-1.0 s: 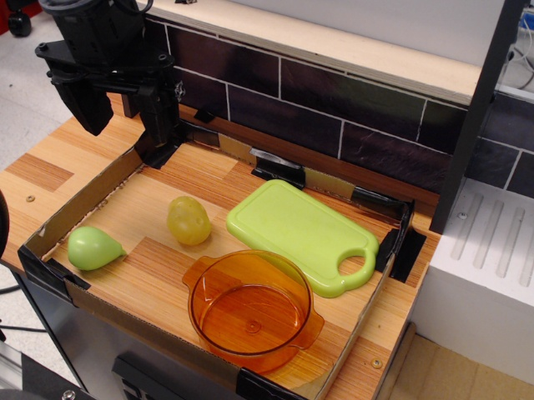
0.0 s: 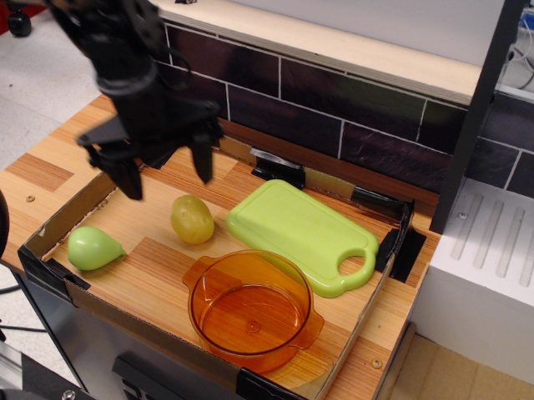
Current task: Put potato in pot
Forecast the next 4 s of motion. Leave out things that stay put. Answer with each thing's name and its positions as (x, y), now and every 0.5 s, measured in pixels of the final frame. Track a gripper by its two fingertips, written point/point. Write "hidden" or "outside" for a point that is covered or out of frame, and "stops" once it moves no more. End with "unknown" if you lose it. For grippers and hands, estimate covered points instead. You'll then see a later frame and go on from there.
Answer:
yellow potato: (193, 219) (191, 220) (189, 221) (193, 221) (199, 217) (222, 253) (239, 282) (255, 309) (260, 328)
black robot gripper: (136, 198)/(206, 182) (158, 221)/(226, 205) (153, 236)/(218, 219) (167, 236)/(219, 224) (171, 233)/(228, 220) (190, 269)/(254, 259) (188, 247)/(259, 236) (182, 211)/(258, 197) (155, 164)/(235, 146)

